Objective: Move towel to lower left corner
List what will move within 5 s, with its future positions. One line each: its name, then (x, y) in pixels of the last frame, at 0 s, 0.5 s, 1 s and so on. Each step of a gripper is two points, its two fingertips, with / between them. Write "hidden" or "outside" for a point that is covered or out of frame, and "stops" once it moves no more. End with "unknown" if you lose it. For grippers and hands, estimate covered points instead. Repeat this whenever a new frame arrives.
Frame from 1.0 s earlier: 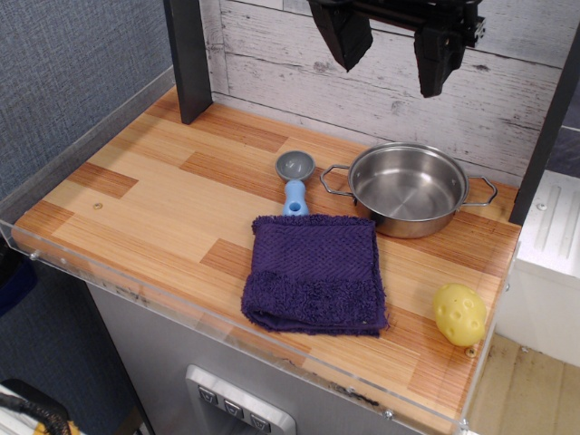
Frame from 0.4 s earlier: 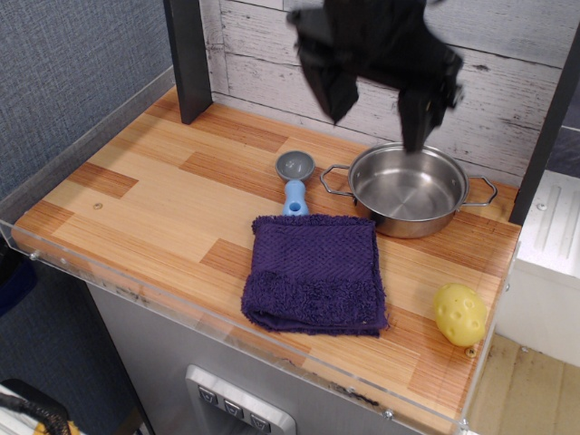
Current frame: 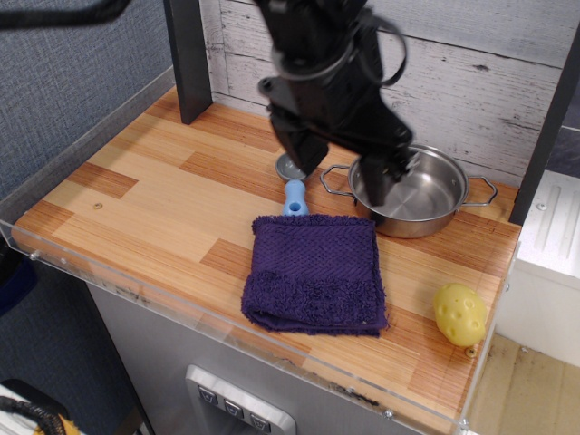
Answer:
purple towel: (314, 275) (314, 275) (314, 275) (315, 273) (318, 267) (278, 262) (202, 242) (150, 213) (125, 197) (120, 197) (120, 197)
gray scoop with blue handle: (295, 183) hidden hidden hidden hidden hidden (280, 167) stops
black robot gripper: (307, 175)/(376, 205) (294, 223)/(355, 258) (281, 264)/(334, 302) (276, 275)/(327, 312) (281, 268)/(333, 304) (240, 265)/(293, 296) (164, 249)/(219, 270) (115, 221)/(168, 235) (89, 205)/(142, 217) (85, 191)/(139, 200) (97, 116)/(155, 122)

